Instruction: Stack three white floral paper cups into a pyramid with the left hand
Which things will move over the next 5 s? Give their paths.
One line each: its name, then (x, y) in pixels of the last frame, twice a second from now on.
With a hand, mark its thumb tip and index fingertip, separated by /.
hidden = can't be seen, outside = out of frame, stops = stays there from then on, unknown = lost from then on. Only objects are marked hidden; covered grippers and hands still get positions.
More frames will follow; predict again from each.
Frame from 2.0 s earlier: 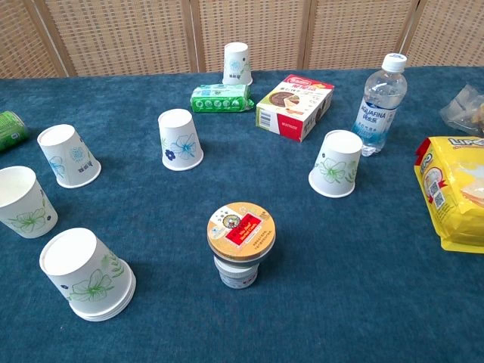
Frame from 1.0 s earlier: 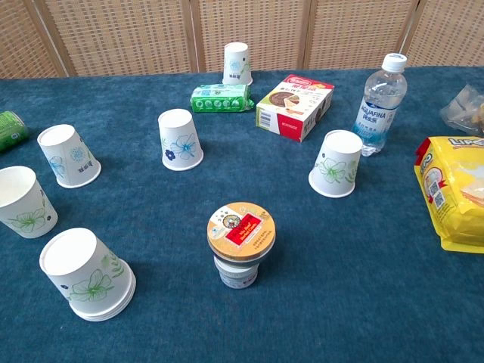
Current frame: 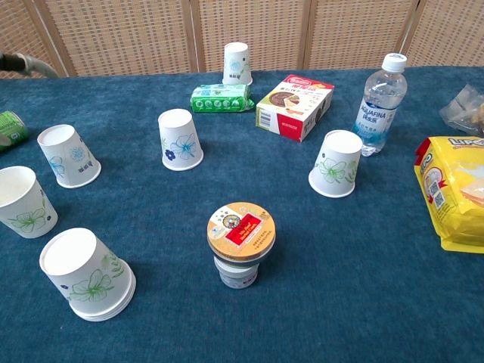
white paper cup with blue flower and lettering: (69, 157) (69, 157) (70, 156) (75, 148) (96, 128) (149, 113) (222, 138) (252, 143) (268, 157) (287, 165) (285, 165)
five-fingered robot hand: (9, 143)/(57, 76) (43, 161)/(85, 103) (62, 162)/(92, 115) (70, 156)/(86, 128) (90, 136)/(107, 106) (140, 123)/(162, 87) (215, 146)/(231, 111) (250, 150)/(260, 116) (268, 165)/(277, 131) (277, 164)/(292, 109) (232, 144)/(257, 74)

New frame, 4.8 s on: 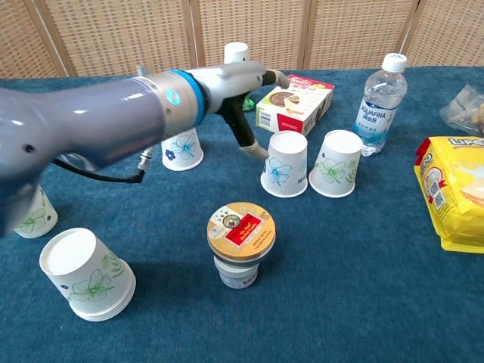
white paper cup with light and dark blue flowers: (180, 140) (180, 140) (180, 140) (180, 140) (180, 142) (192, 124) (238, 82) (297, 86) (312, 101) (318, 111) (329, 120)
five-fingered robot hand: (267, 157)/(287, 86) (181, 125)/(212, 56) (164, 145)/(191, 84) (162, 151)/(184, 101) (172, 146)/(184, 110) (184, 125)/(194, 90) (228, 83)/(237, 42) (288, 86)/(296, 43) (304, 101)/(311, 59) (309, 111)/(317, 71) (311, 121)/(322, 79)

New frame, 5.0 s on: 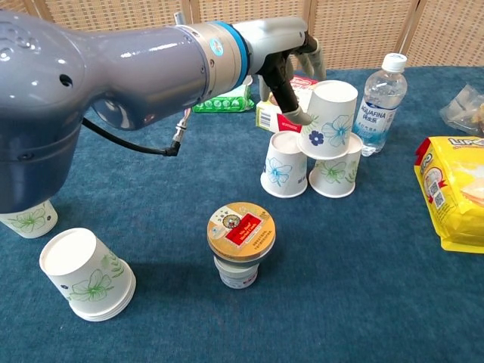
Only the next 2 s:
five-fingered robot hand: (311, 121)/(322, 79) (292, 98)/(307, 20) (166, 64)/(189, 0) (5, 101)/(34, 1) outside

